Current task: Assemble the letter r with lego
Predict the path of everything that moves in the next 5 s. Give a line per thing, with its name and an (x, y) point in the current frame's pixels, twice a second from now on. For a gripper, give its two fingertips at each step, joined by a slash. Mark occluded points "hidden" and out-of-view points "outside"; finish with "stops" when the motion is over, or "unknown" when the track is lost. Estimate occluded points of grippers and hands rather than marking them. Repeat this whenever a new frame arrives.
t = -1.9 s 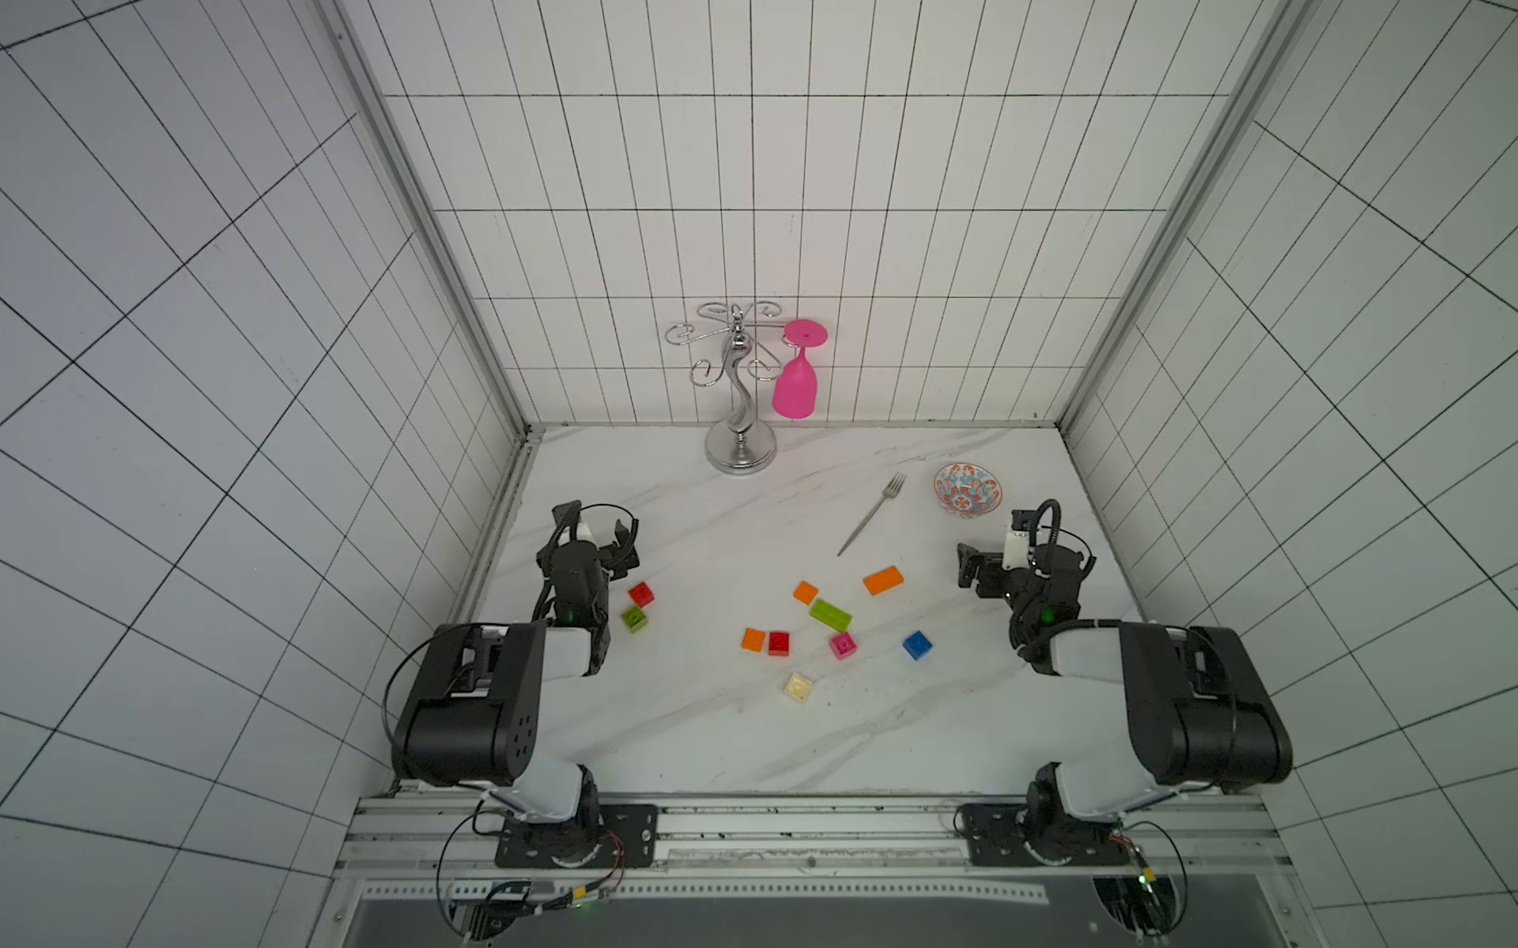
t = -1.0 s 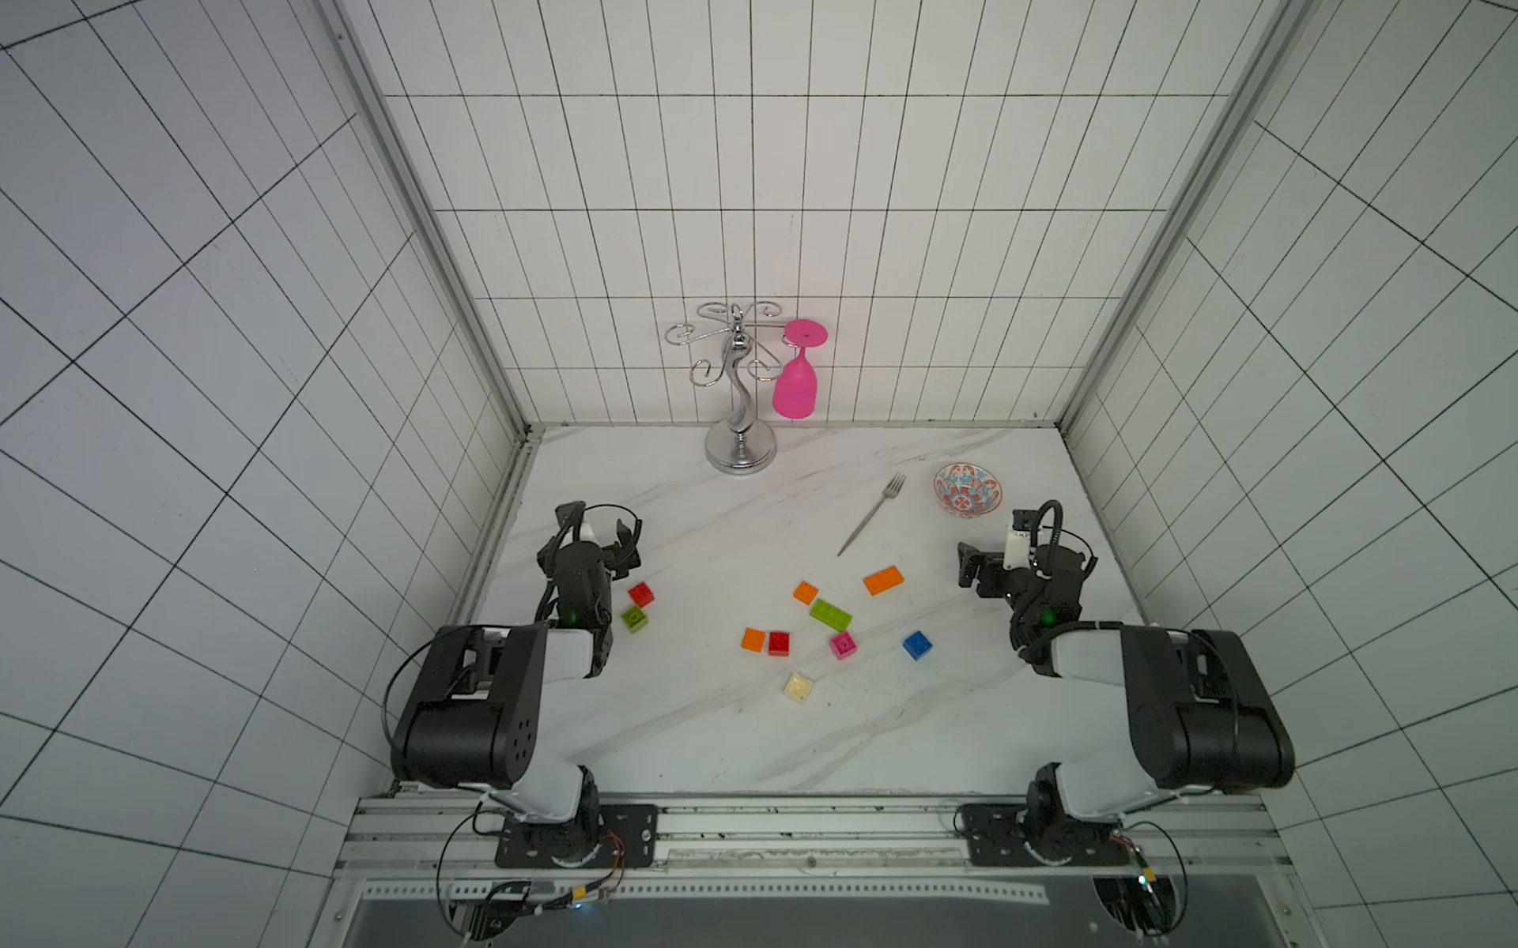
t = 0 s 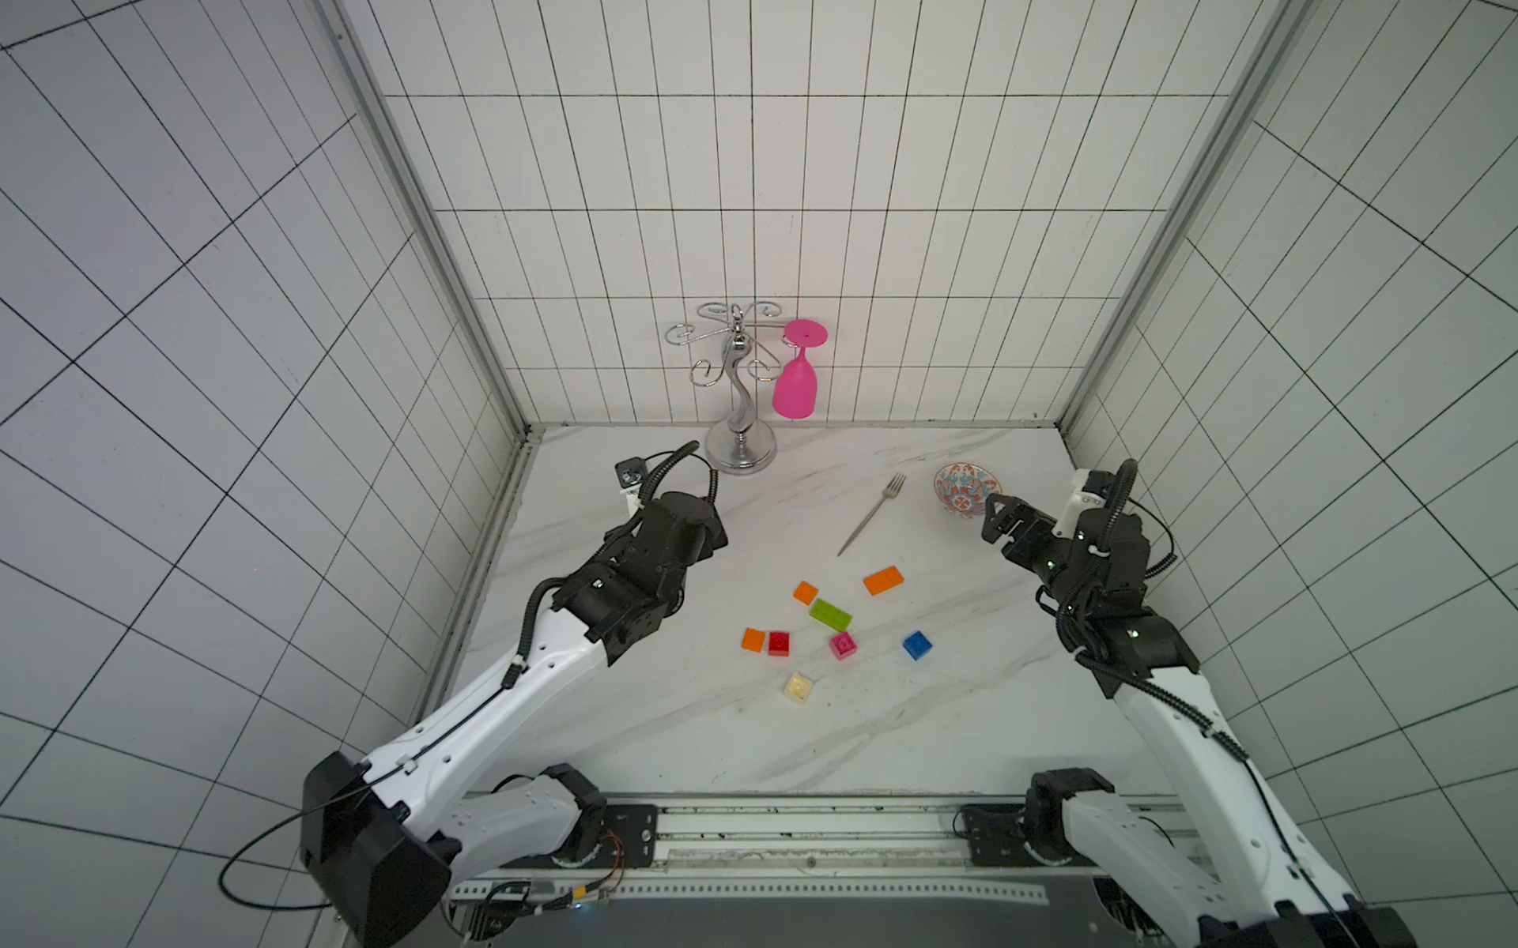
small lime green lego brick: hidden hidden hidden hidden hidden hidden hidden (693, 566) (721, 547) (735, 521) (743, 519)
left gripper: (645, 500)/(719, 502) (712, 590)/(763, 605) (620, 651)/(684, 608) (609, 647)/(667, 601) (614, 643)/(665, 601) (618, 640)/(664, 604) (619, 634)/(660, 601) (680, 582)/(694, 567) (721, 552)/(728, 543) (733, 529)/(738, 519) (739, 527)/(744, 518)
right gripper: (984, 538)/(989, 495) (903, 586)/(891, 554) (865, 629)/(851, 601) (859, 631)/(843, 605) (859, 630)/(842, 604) (859, 630)/(842, 604) (868, 630)/(846, 601) (840, 592)/(862, 556) (790, 576)/(797, 519) (771, 559)/(764, 498) (756, 546)/(752, 500)

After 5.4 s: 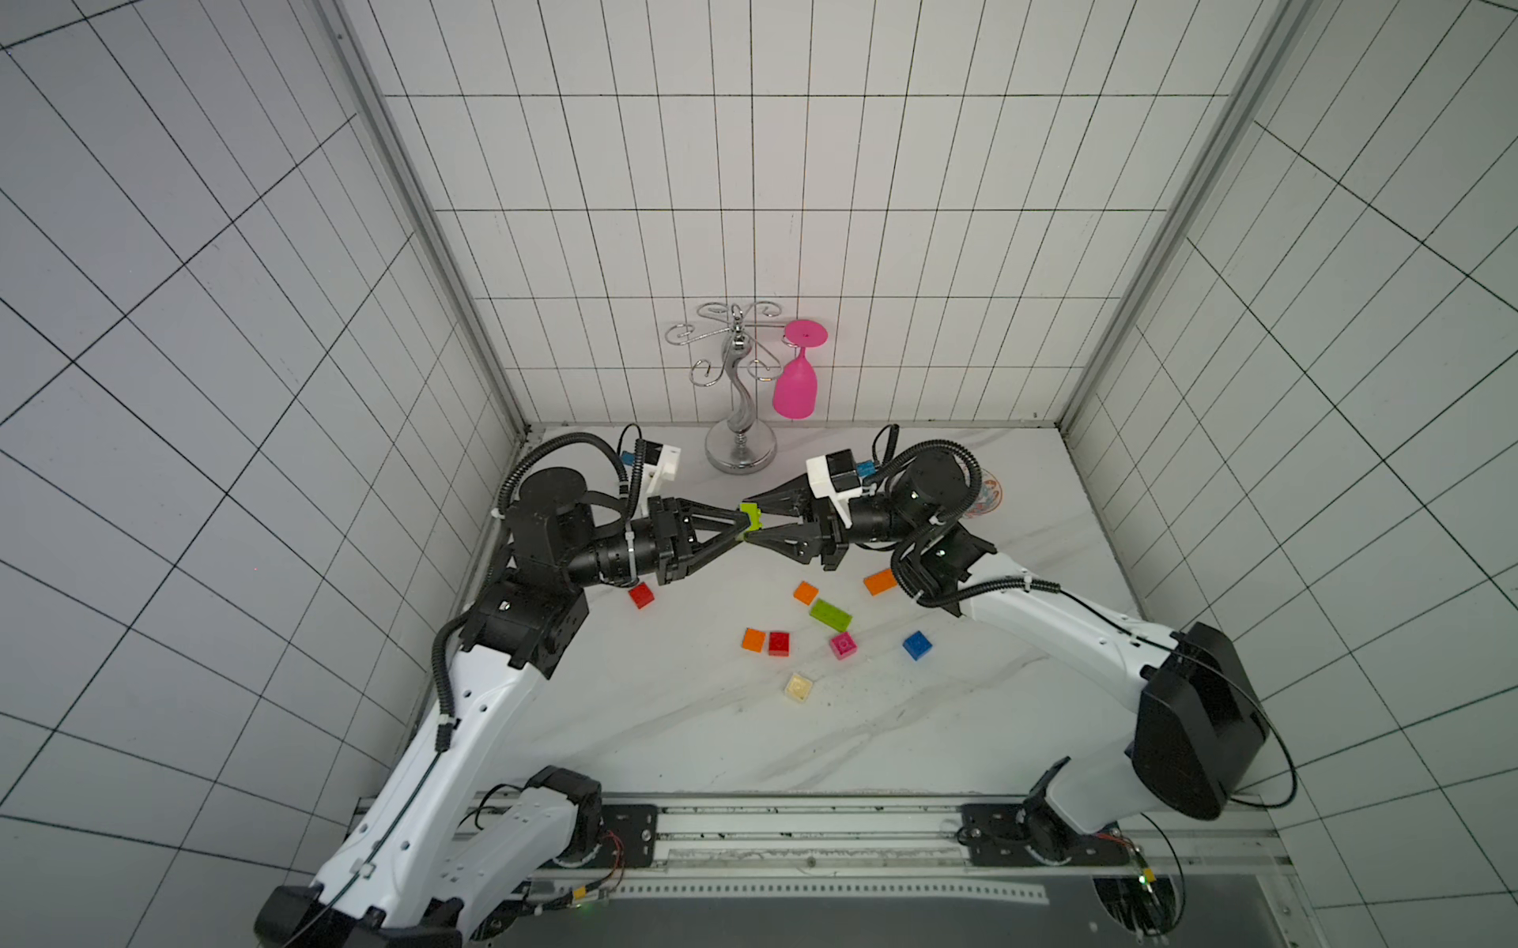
small lime green lego brick: (750, 517) hidden hidden hidden (899, 691) stops
left gripper: (745, 526)/(750, 517) (745, 548)/(752, 533) (745, 570)/(754, 550) (745, 592)/(757, 566) (753, 608)/(766, 581) (766, 630)/(780, 602) (853, 675)/(870, 632) (850, 669)/(866, 632) (849, 666)/(862, 637) (849, 666)/(861, 638) (817, 603)/(825, 585)
right gripper: (745, 536)/(742, 502) (794, 588)/(789, 560) (843, 640)/(836, 618) (892, 692)/(882, 675) (895, 687)/(881, 669) (892, 675)/(875, 656) (942, 637)/(923, 615) (946, 640)/(927, 618) (946, 640)/(927, 621) (942, 640)/(920, 621) (886, 587)/(886, 553)

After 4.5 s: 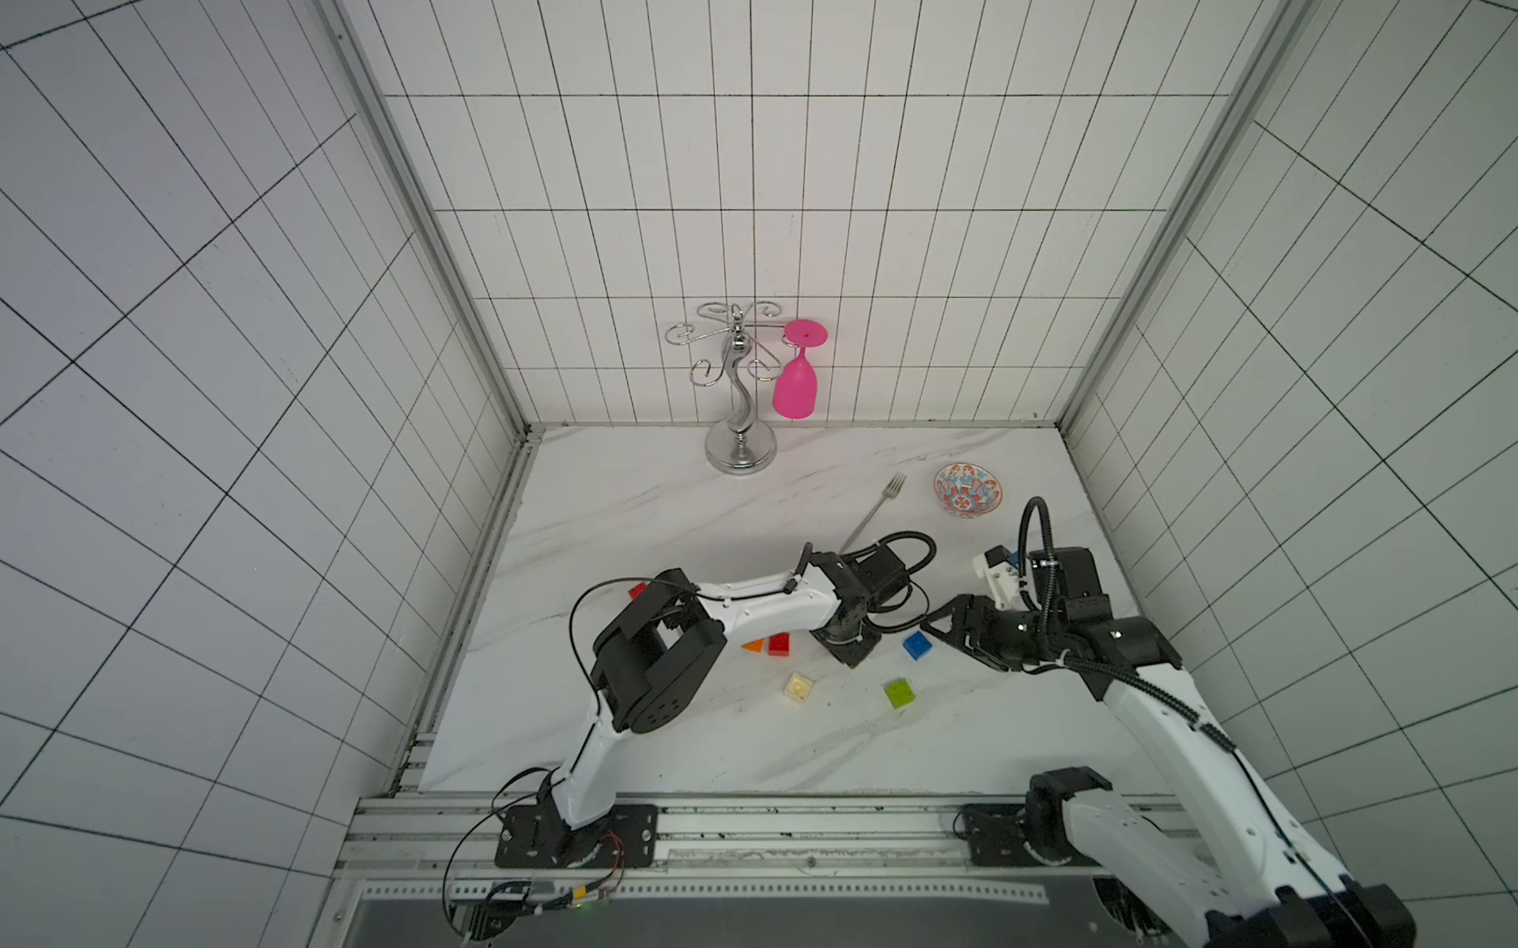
pink lego brick: hidden hidden (809, 568) (824, 569) (825, 569) (822, 590) hidden hidden (878, 652) stops
left gripper: (849, 666)/(861, 638) (817, 603)/(825, 585) (810, 568)/(817, 557) (824, 566)/(831, 557) (825, 566)/(832, 555) (769, 561)/(788, 532) (727, 578)/(745, 544) (714, 595)/(727, 562) (724, 608)/(736, 576) (774, 653)/(786, 614) (766, 655)/(807, 651)
right gripper: (942, 640)/(920, 621) (886, 587)/(886, 553) (842, 575)/(847, 524) (822, 590)/(820, 539) (818, 584)/(817, 547) (813, 606)/(823, 578) (838, 639)/(838, 616) (863, 657)/(853, 637) (876, 652)/(869, 632) (907, 620)/(887, 595) (919, 622)/(898, 594)

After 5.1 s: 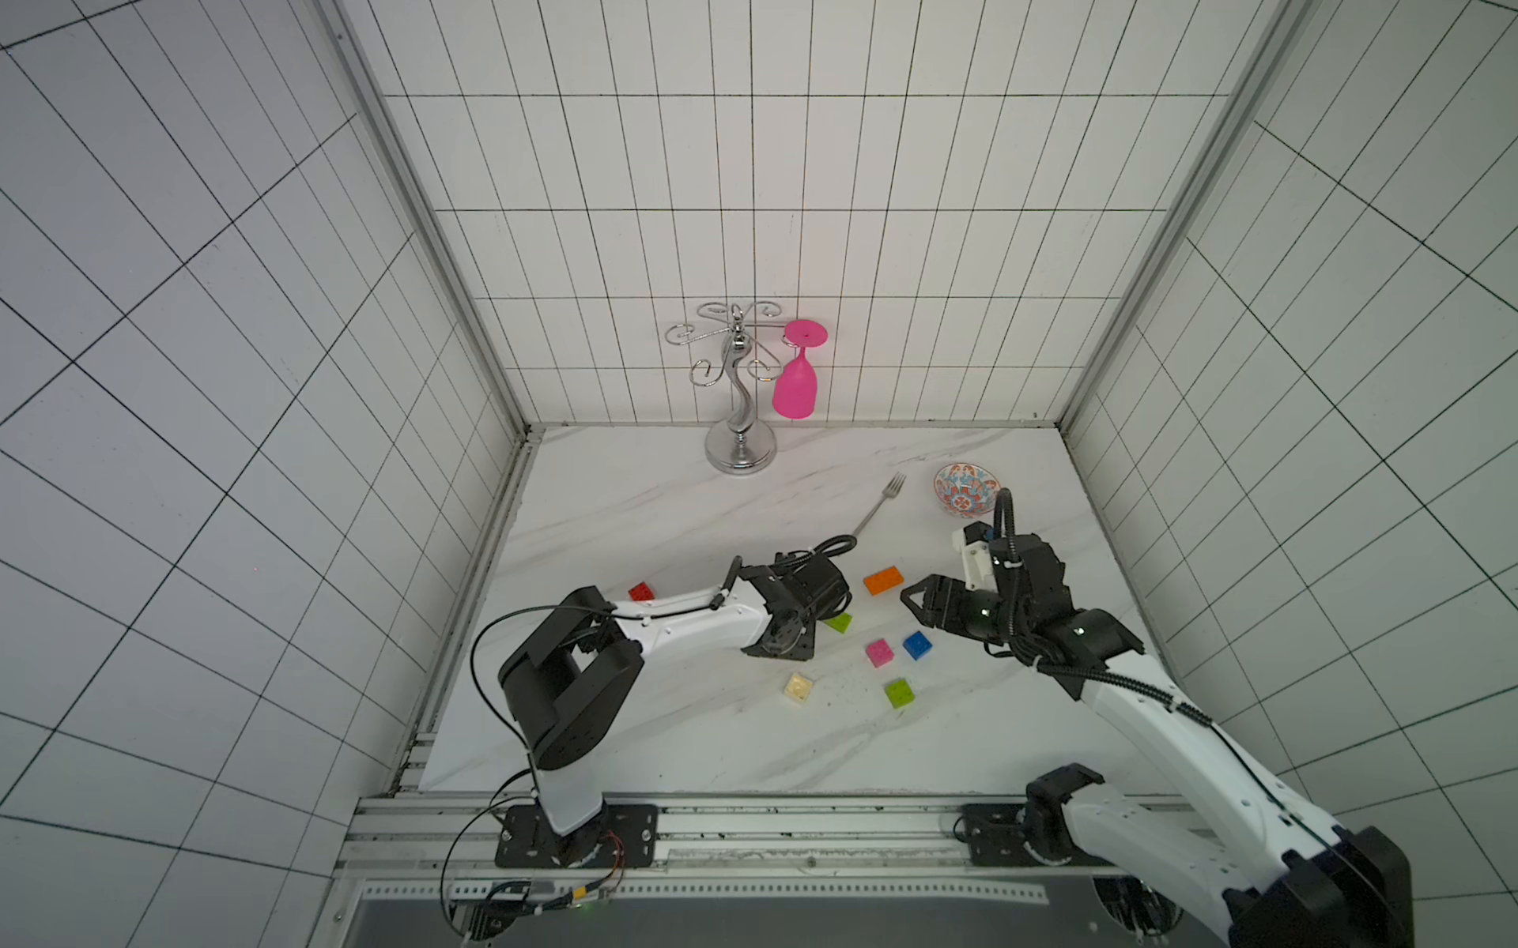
red lego brick: hidden hidden hidden hidden hidden (768, 585) (787, 575) (800, 568) (802, 566) hidden hidden
left gripper: (764, 654)/(809, 656) (757, 652)/(807, 654) (764, 650)/(803, 652) (766, 652)/(802, 654) (768, 615)/(787, 607) (773, 591)/(784, 578) (793, 578)/(801, 567) (802, 574)/(810, 559) (785, 586)/(795, 560) (743, 608)/(754, 577) (724, 625)/(736, 592)
right gripper: (920, 623)/(899, 595) (918, 623)/(897, 595) (920, 623)/(898, 595) (920, 623)/(899, 595) (920, 622)/(896, 589) (863, 607)/(863, 579) (817, 594)/(819, 553) (802, 587)/(798, 544) (804, 601)/(801, 571) (827, 653)/(819, 628) (845, 686)/(833, 666)

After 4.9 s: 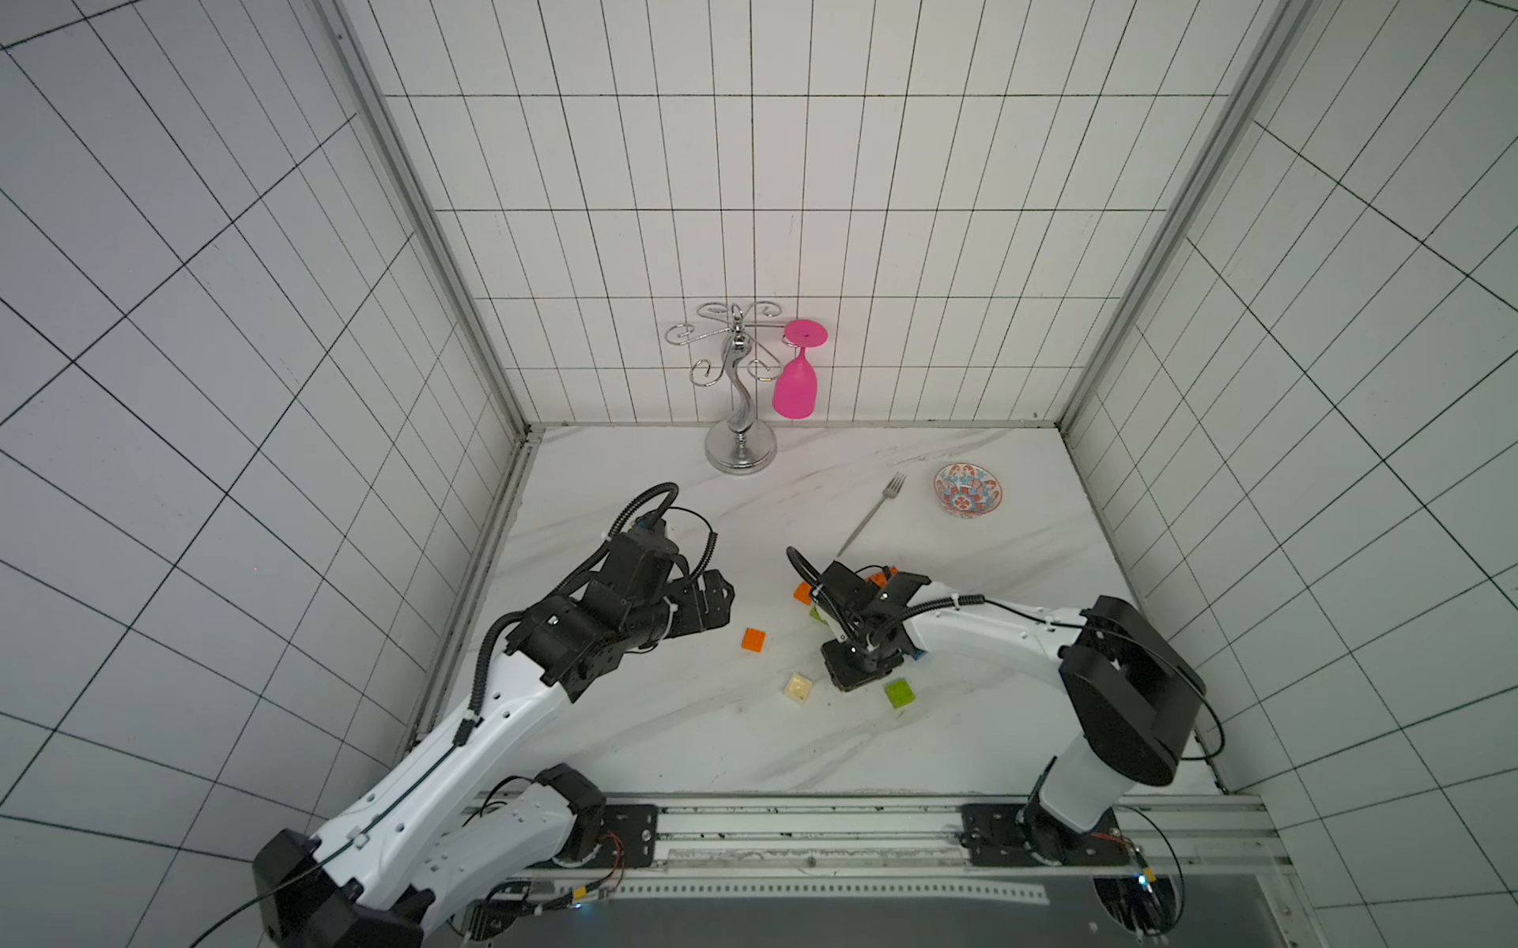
cream lego brick: (797, 687) (797, 687) (797, 687) hidden hidden hidden hidden (809, 571) (814, 564) stops
left gripper: (721, 621)/(733, 588) (745, 654)/(754, 621) (783, 704)/(795, 664) (784, 701)/(808, 683) (785, 697)/(820, 702) (785, 697)/(821, 708) (787, 655)/(806, 648) (803, 594)/(812, 584) (811, 566)/(818, 557) stops
right gripper: (844, 687)/(835, 668) (847, 675)/(823, 652) (851, 678)/(825, 652) (875, 674)/(851, 646) (899, 669)/(877, 641) (907, 670)/(886, 640) (898, 612)/(922, 587) (847, 613)/(862, 554) (825, 602)/(825, 536) (821, 582)/(817, 531) (819, 579)/(813, 535)

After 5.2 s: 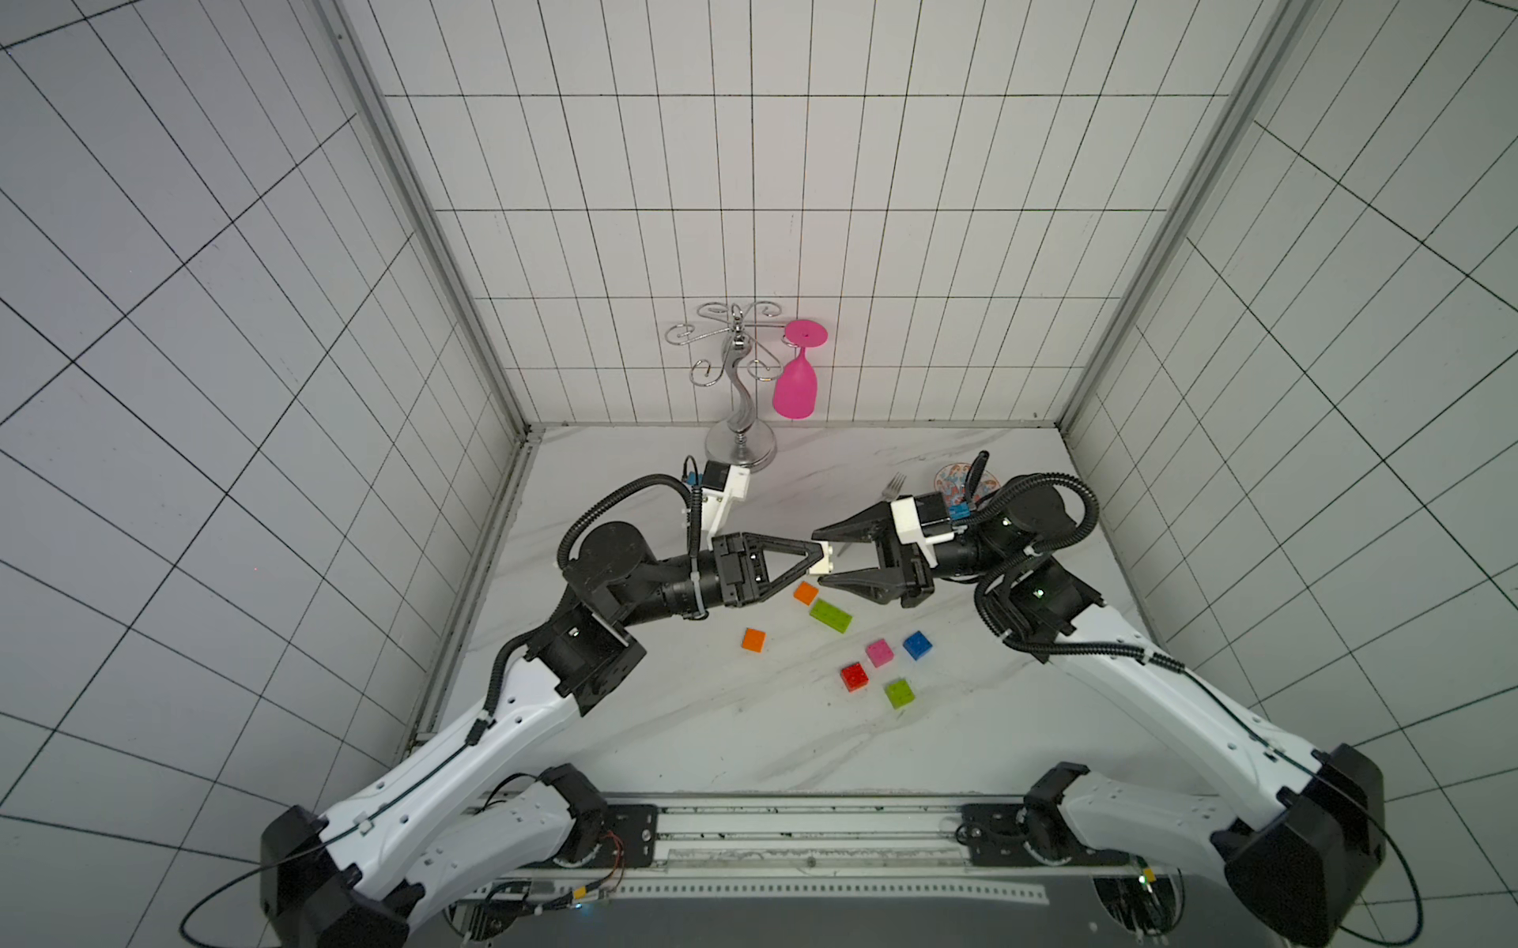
cream lego brick: (821, 557) (821, 557) (821, 555) hidden hidden hidden hidden (854, 671) (854, 673) (854, 673) hidden
left gripper: (816, 559)/(823, 550) (816, 559)/(823, 550) (811, 564)/(823, 545) (760, 578)/(774, 538) (768, 628)/(783, 588) (776, 687)/(790, 654) (773, 671)/(790, 642) (778, 671)/(795, 642) stops
right gripper: (818, 578)/(811, 536) (816, 578)/(809, 536) (813, 571)/(816, 536) (861, 652)/(851, 629) (889, 706)/(873, 687) (863, 697)/(847, 675) (851, 673)/(840, 656) (849, 678)/(837, 659) stops

